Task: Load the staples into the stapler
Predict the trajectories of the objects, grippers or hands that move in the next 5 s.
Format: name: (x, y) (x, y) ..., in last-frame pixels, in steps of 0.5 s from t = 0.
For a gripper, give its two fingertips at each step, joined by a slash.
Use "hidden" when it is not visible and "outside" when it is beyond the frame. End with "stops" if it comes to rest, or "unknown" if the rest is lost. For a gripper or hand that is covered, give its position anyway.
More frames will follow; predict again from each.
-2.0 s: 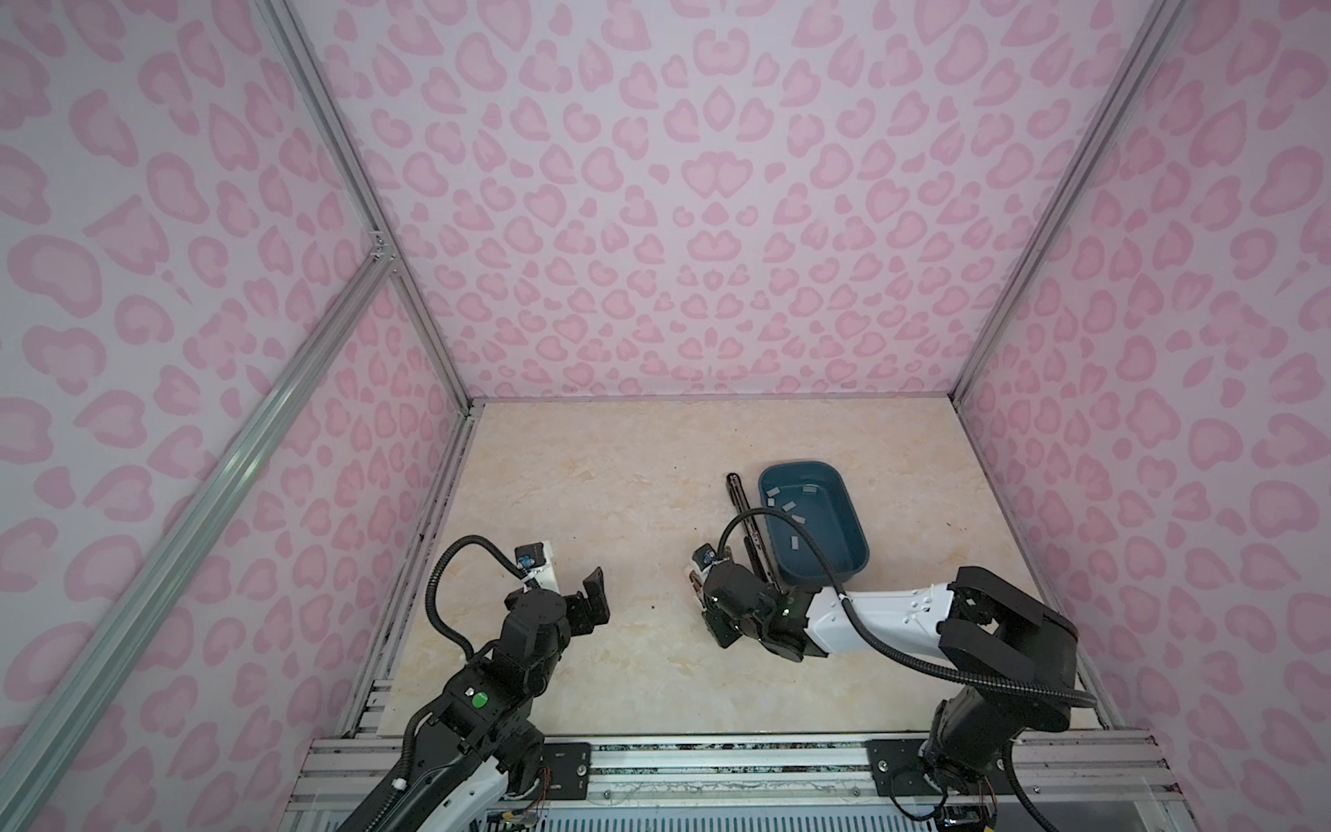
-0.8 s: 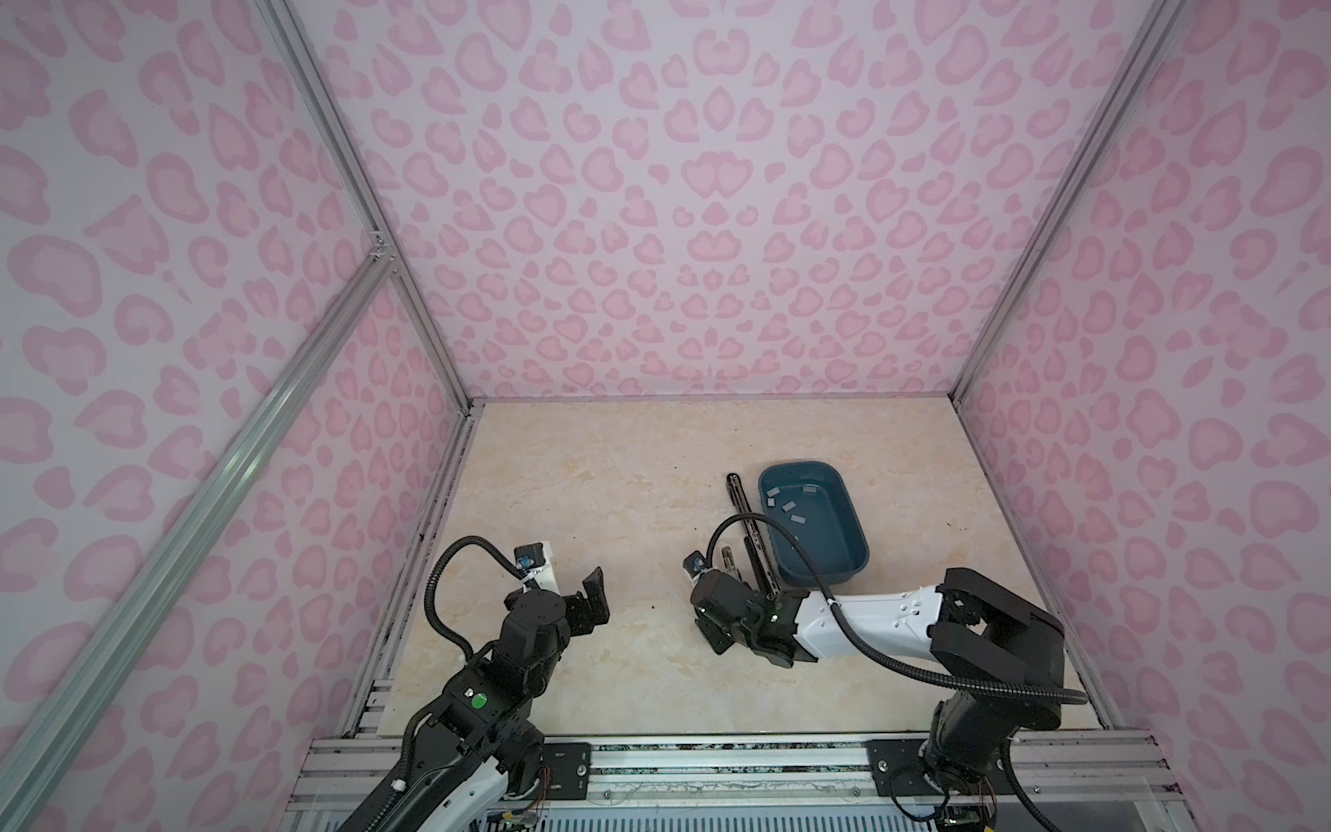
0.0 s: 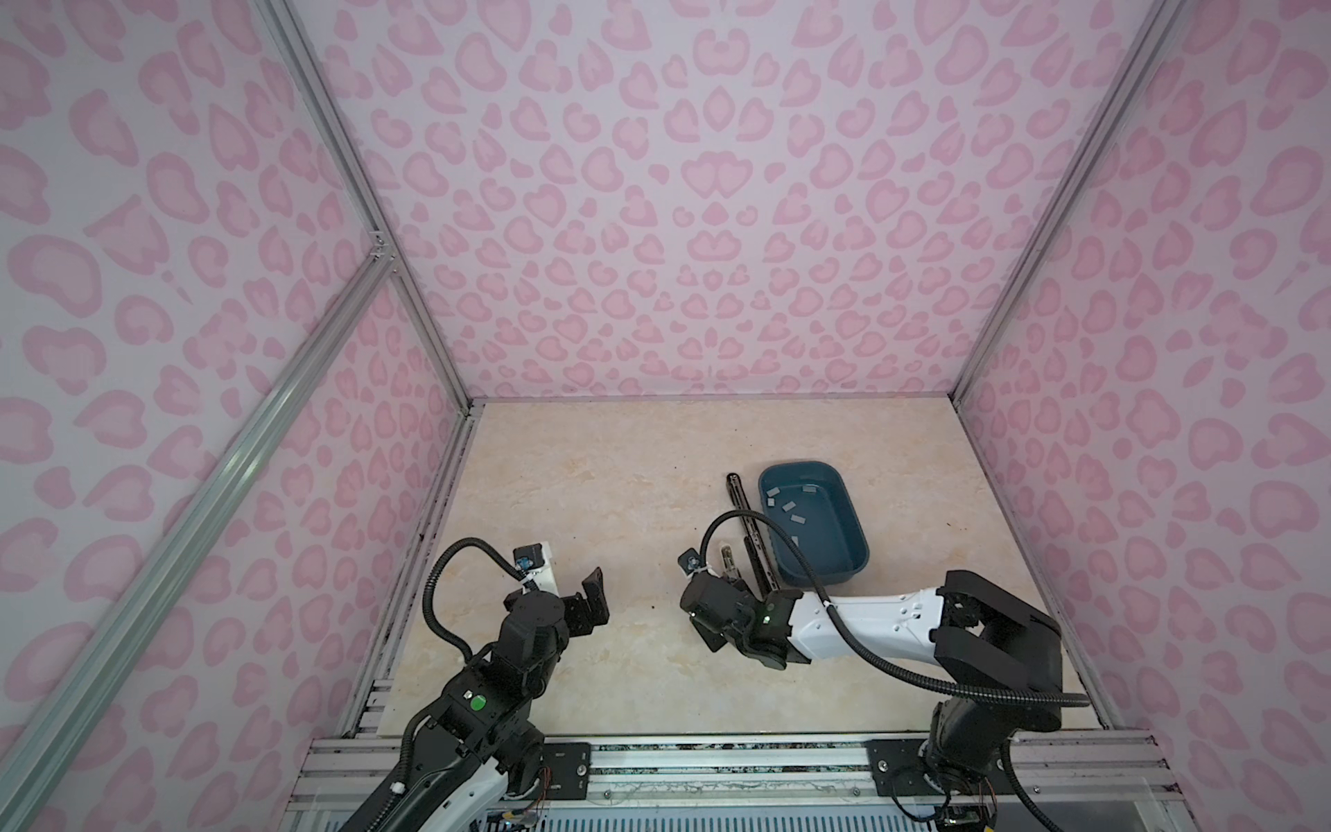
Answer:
robot's right gripper: (705, 602)/(709, 599) (745, 549)/(746, 548) (820, 524)/(821, 524) (820, 530)/(829, 530) (793, 520)/(806, 518) (791, 520)/(810, 515) (801, 518)/(814, 515) stops

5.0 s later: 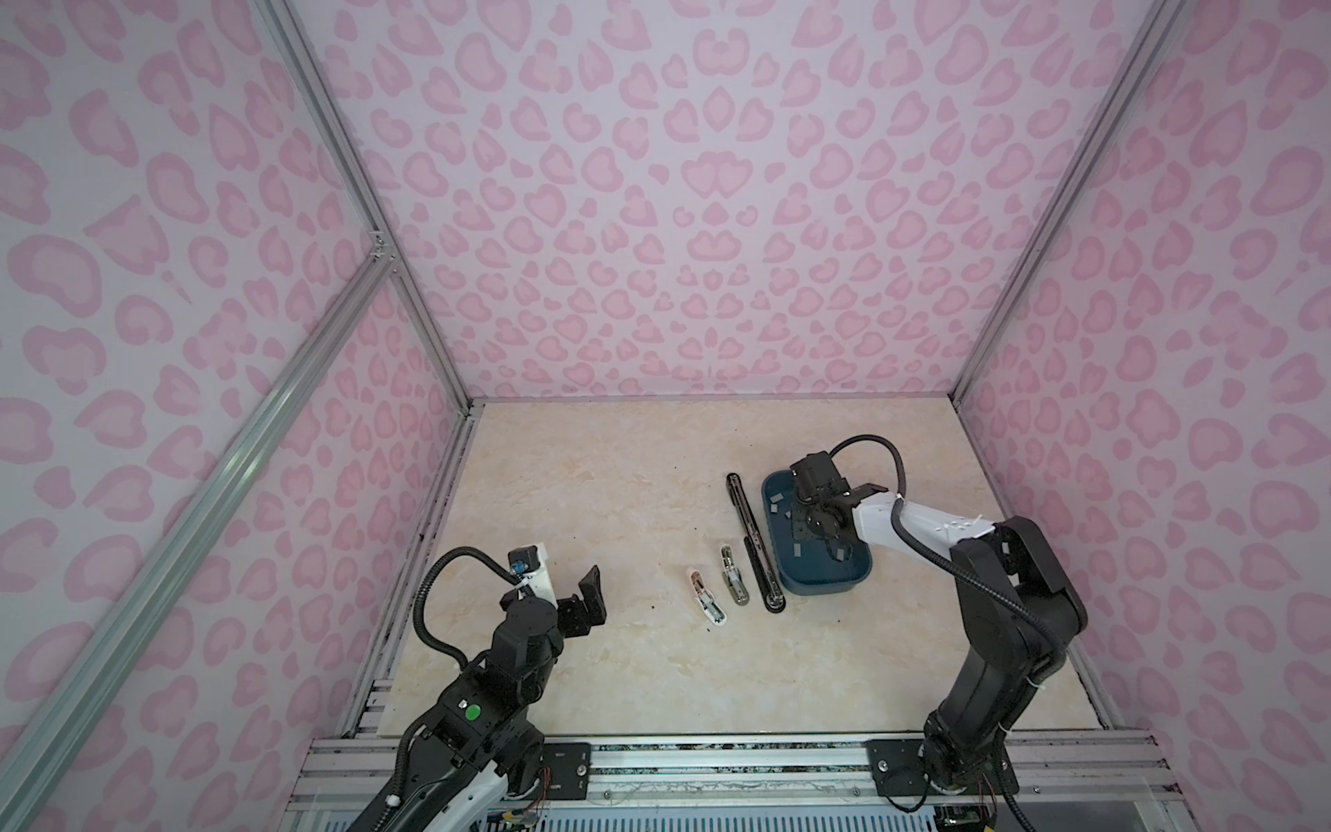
robot's right gripper: (808, 522)/(812, 521) (756, 542)/(760, 541) (712, 588)/(715, 586) (704, 593)/(707, 591) stops

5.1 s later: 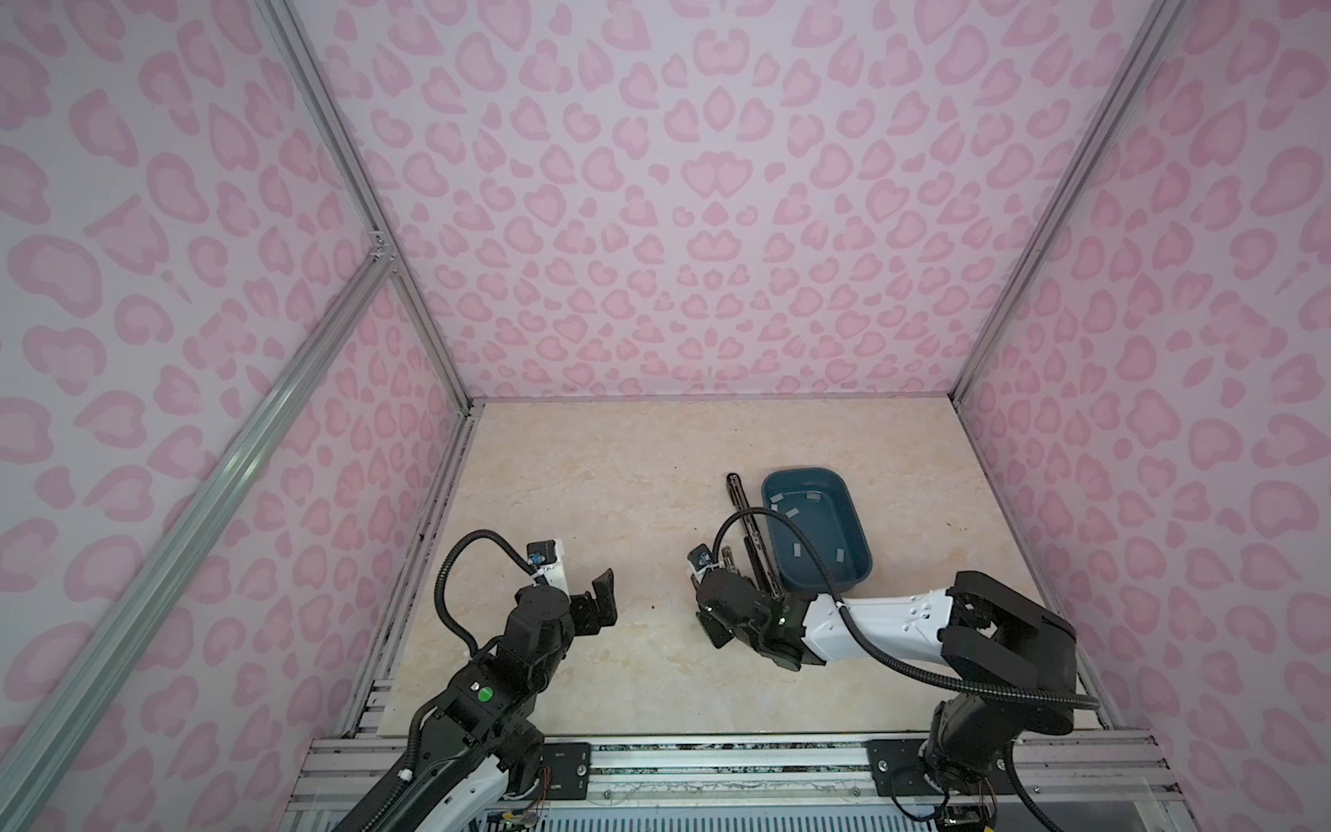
robot's left gripper: (558, 578)/(611, 573) (558, 578)/(611, 573) (558, 578)/(611, 573) (557, 578)/(610, 573) (557, 578)/(610, 573) (557, 578)/(610, 573) (558, 578)/(611, 573) (557, 578)/(610, 573) (558, 578)/(611, 573) (564, 577)/(617, 575) (581, 565)/(634, 568)
robot's right gripper: (706, 599)/(709, 596) (707, 600)/(710, 598) (709, 600)/(712, 597) (705, 601)/(708, 598) (704, 601)/(707, 599) (706, 603)/(709, 600) (712, 610)/(715, 608) (712, 614)/(720, 607) (721, 568)/(738, 559) (805, 508)/(825, 507) (784, 500)/(809, 501)

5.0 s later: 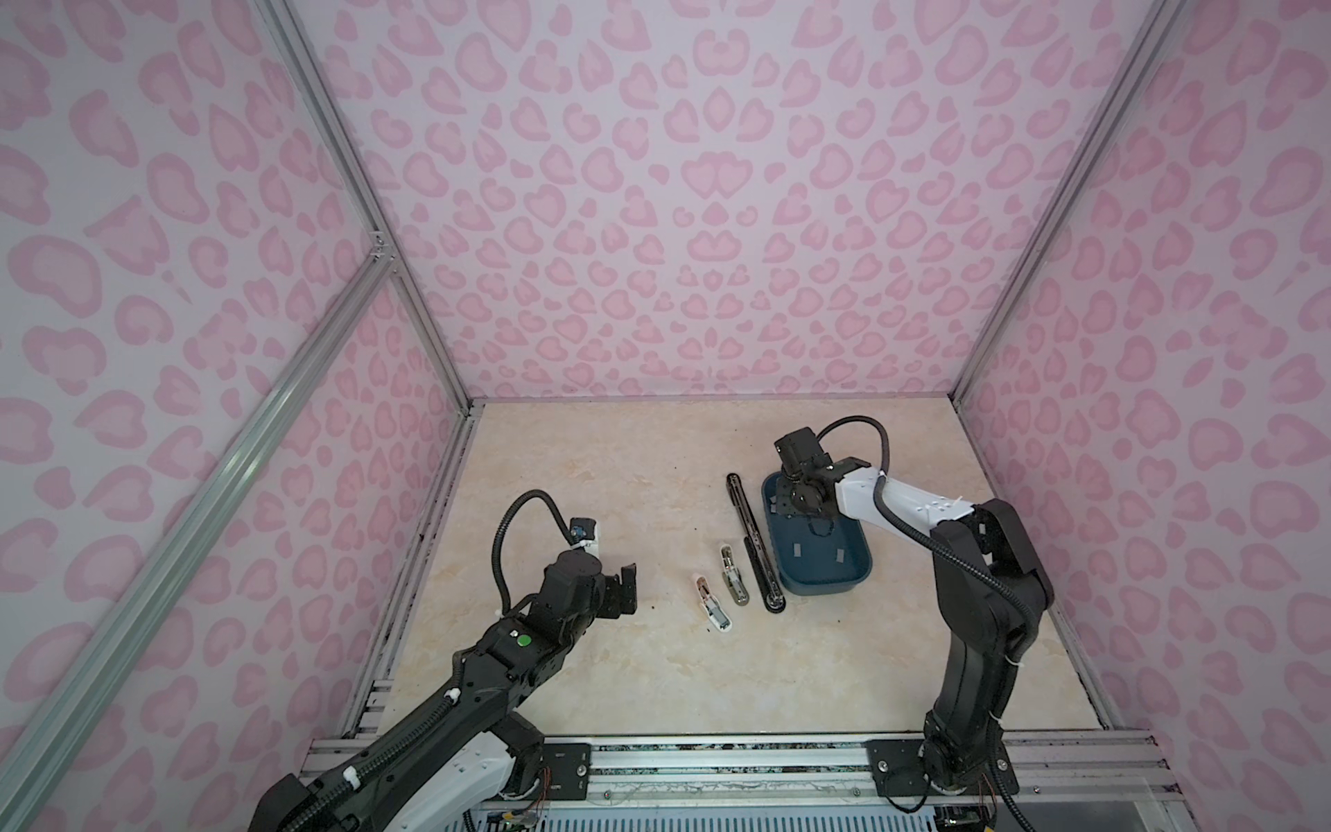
robot's left gripper: (581, 565)/(634, 568) (583, 562)/(636, 566) (584, 563)/(636, 567) (584, 563)/(636, 567) (584, 563)/(636, 567) (584, 562)/(636, 565) (587, 564)/(639, 568) (609, 570)/(658, 582) stops
robot's right gripper: (784, 500)/(809, 501) (788, 510)/(813, 510) (796, 517)/(814, 517) (794, 513)/(806, 514) (794, 512)/(801, 512) (802, 514)/(808, 514) (768, 561)/(774, 558) (739, 571)/(744, 569) (731, 577)/(735, 574) stops

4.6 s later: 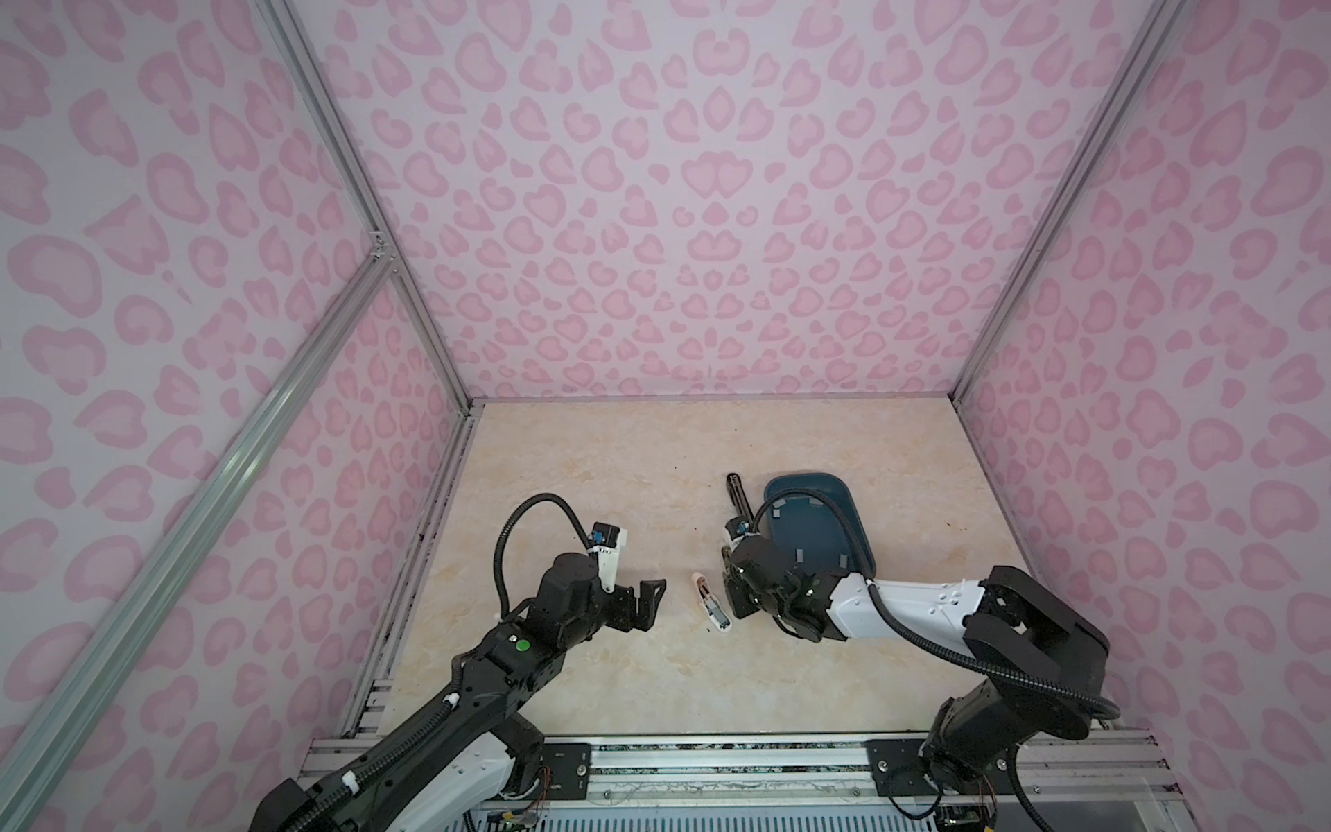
robot's right gripper: (730, 577)/(734, 576) (731, 579)/(735, 577) (732, 579)/(735, 578) (733, 579)/(736, 578) (735, 578)/(738, 577) (734, 584)/(741, 581) (735, 586)/(748, 581) (744, 572)/(751, 569) (741, 583)/(747, 580) (752, 539)/(762, 536) (805, 497)/(817, 498)

